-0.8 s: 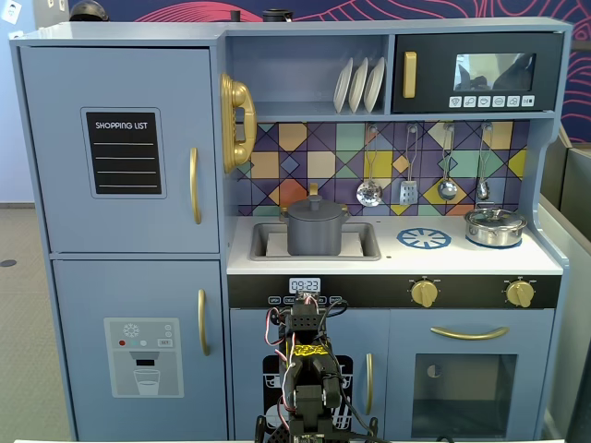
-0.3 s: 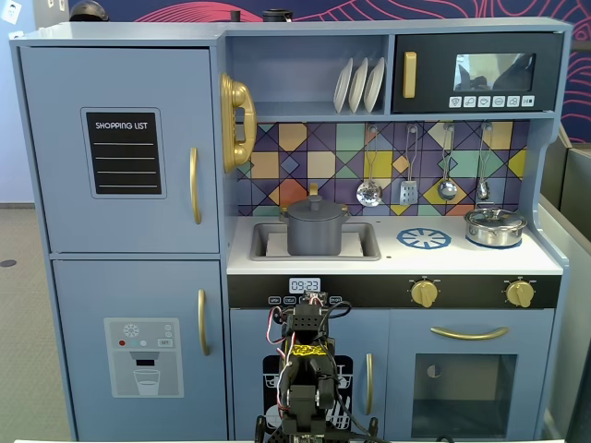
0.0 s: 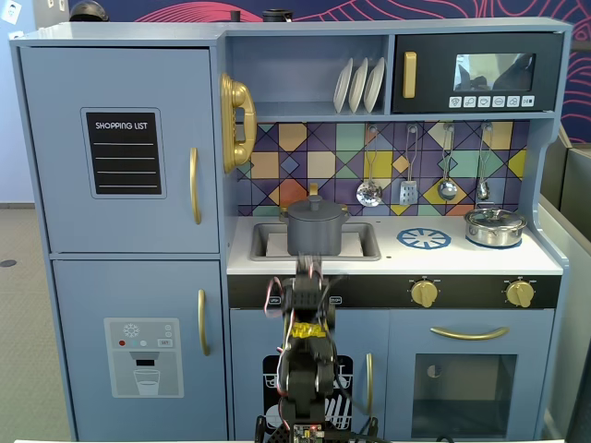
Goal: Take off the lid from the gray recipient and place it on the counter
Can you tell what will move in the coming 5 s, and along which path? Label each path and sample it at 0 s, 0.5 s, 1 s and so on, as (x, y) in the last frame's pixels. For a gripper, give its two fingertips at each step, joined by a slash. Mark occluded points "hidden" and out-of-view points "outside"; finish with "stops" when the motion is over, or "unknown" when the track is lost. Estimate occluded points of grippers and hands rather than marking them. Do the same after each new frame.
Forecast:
gray pot lid: (315, 209) (315, 209) (315, 209) (315, 209) (315, 209) (315, 203) (316, 197) (366, 209) (403, 238) (410, 251) (410, 251)
black robot gripper: (314, 292)/(305, 292) (312, 212)/(301, 213) (324, 208)/(306, 209) (327, 205)/(308, 205) (321, 202)/(310, 203) (319, 197)/(310, 197) (319, 190)/(310, 190) (369, 203)/(360, 202) (407, 231)/(398, 230) (417, 241)/(405, 239) (422, 238)/(404, 234)

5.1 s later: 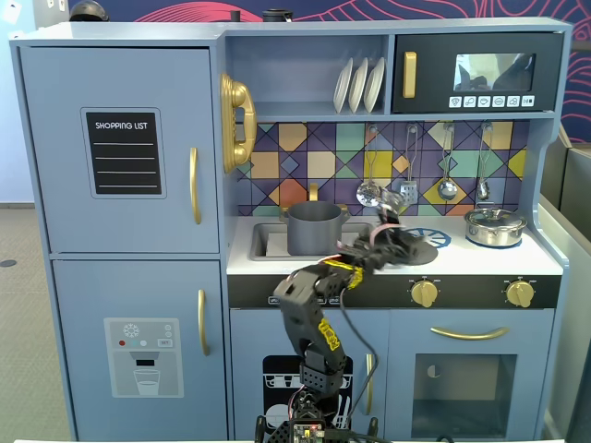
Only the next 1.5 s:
black robot gripper: (423, 237)/(404, 234) (382, 271)/(367, 269) (341, 305)/(330, 304) (316, 326)/(307, 326)

